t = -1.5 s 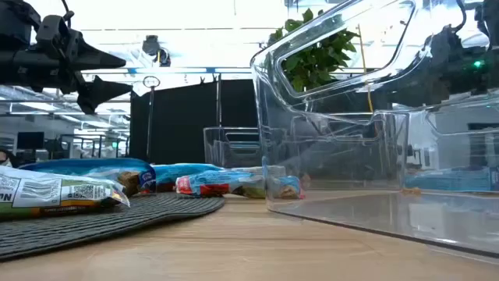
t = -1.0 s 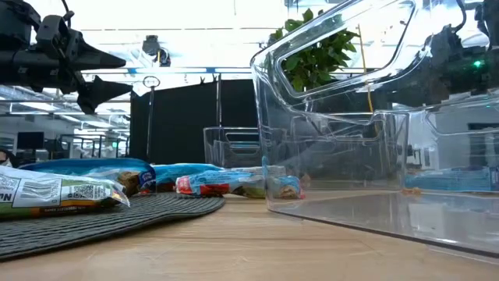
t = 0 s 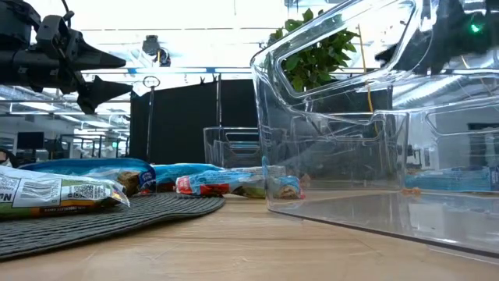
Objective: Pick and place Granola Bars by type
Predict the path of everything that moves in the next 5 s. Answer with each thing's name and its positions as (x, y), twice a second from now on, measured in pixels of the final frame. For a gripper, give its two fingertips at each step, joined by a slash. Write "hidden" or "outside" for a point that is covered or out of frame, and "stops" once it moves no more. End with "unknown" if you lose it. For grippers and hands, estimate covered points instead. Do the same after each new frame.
robot's right gripper: (376, 45)/(380, 52) outside outside (376, 35)/(401, 40) (413, 75)/(443, 72) (406, 101)/(436, 99) (424, 133)/(455, 130) (432, 147)/(463, 143) (434, 155)/(466, 151) (447, 148)/(478, 142) (437, 145)/(467, 142)

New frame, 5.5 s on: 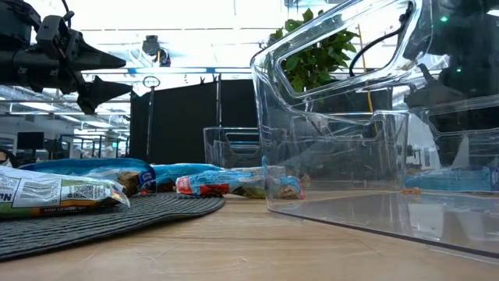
blue granola bar: (456, 180) (456, 180) (456, 180) (456, 180) (456, 180) (457, 180) (455, 163) (444, 109) (417, 49) (382, 11) (356, 3)
robot's right gripper: (439, 155)/(471, 158) (442, 167)/(473, 172) (436, 166)/(466, 172) (448, 174)/(469, 178) (460, 174)/(465, 175) (464, 175)/(464, 175) (459, 154)/(459, 154) (441, 99)/(441, 99) (413, 41)/(413, 41) (387, 5)/(387, 5) outside

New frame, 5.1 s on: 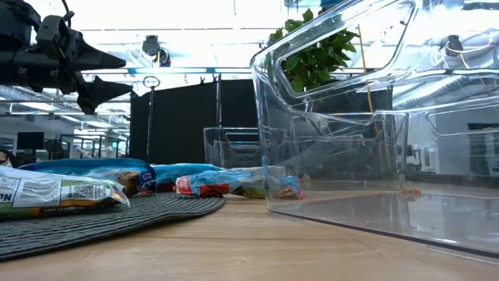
blue granola bar: (351, 1) hidden hidden (421, 20) (436, 64) (450, 100) (455, 133) (451, 161) (451, 169) (452, 181) (452, 180)
robot's right gripper: outside outside outside (437, 14)/(437, 14) (462, 66)/(462, 66) (490, 101)/(490, 101) (495, 138)/(495, 138) (488, 163)/(488, 163) (488, 166)/(488, 166) (489, 168)/(490, 165) (489, 163)/(491, 156)

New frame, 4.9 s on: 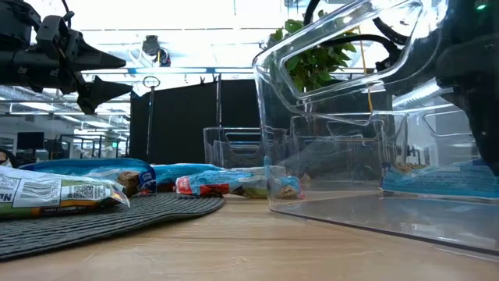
robot's left gripper: (134, 88)/(126, 64) (134, 88)/(126, 64) (134, 88)/(126, 64) (134, 88)/(126, 64) (134, 88)/(126, 64) (134, 88)/(126, 64) (134, 88)/(126, 64) (134, 88)/(126, 64) (134, 88)/(126, 64) (134, 88)/(126, 64) (135, 78)/(126, 49)
robot's right gripper: (489, 168)/(490, 161) (479, 118)/(482, 121) (407, 22)/(411, 52) outside outside outside outside outside (411, 5)/(400, 24) (404, 29)/(396, 45) (388, 64)/(386, 76)

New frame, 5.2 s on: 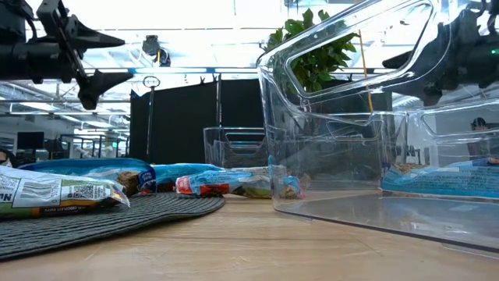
robot's left gripper: (135, 74)/(125, 42) (133, 73)/(122, 38) (134, 70)/(121, 36) (131, 42)/(116, 9) outside outside (158, 11)/outside (155, 31)/(178, 1) (151, 61)/(177, 32) (153, 108)/(182, 94) (162, 149)/(189, 148)
robot's right gripper: (384, 68)/(382, 80) (385, 73)/(382, 83) (380, 90)/(381, 96) stops

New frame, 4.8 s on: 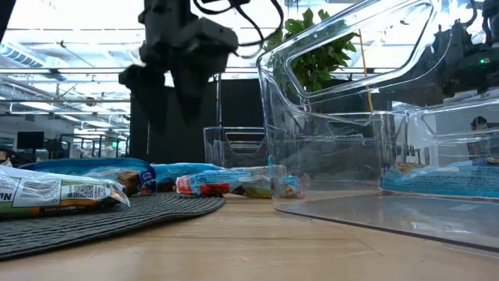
light blue and red granola bar: (184, 176) (184, 176) (184, 176) (184, 175) (184, 175) (182, 171) (178, 160) (170, 115) (162, 70) (154, 55) (158, 65)
robot's left gripper: (159, 138)/(188, 131) (171, 157)/(197, 158) (159, 179)/(184, 184) (154, 183)/(173, 187) (162, 184)/(166, 185) (163, 184)/(164, 184) (156, 168)/(156, 168) (164, 105)/(164, 104) (152, 64)/(152, 63) (139, 58)/(139, 58) (150, 76)/(150, 76)

